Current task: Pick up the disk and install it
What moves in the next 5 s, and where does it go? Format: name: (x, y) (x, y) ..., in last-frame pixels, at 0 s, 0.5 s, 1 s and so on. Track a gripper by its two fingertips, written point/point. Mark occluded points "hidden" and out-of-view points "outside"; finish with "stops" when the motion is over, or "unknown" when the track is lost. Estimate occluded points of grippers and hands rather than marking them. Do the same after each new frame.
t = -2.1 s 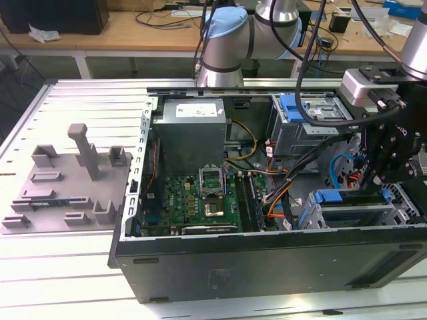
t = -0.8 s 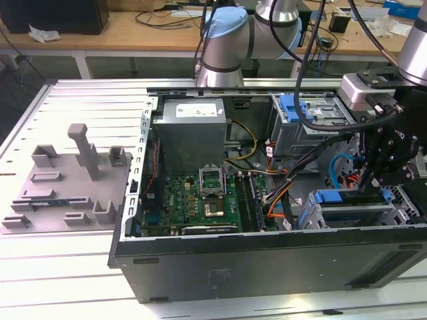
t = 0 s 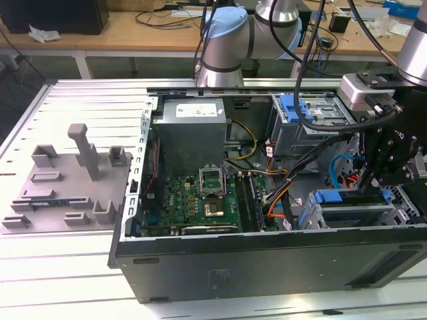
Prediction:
gripper: (364, 189)/(366, 192) (364, 184)/(369, 193) (368, 177)/(374, 188) (377, 166)/(384, 176) (380, 162)/(387, 173) (380, 162)/(388, 172) (380, 162)/(388, 172) (380, 161)/(388, 171) (377, 156)/(385, 164) (377, 151)/(386, 159) (374, 152)/(382, 159)

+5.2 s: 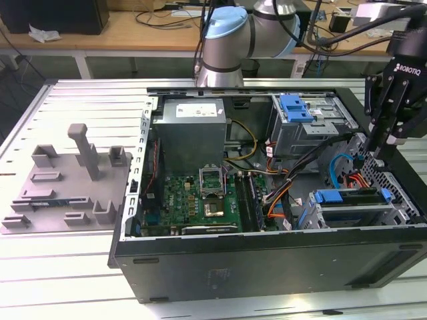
gripper: (372, 152)/(380, 159) (369, 153)/(378, 160) (364, 154)/(372, 161) (361, 157)/(369, 164) (359, 158)/(366, 166) (355, 160)/(363, 167) (354, 160)/(361, 167) (354, 159)/(361, 166) (354, 159)/(361, 166) (355, 160)/(363, 167) (357, 162)/(364, 169)

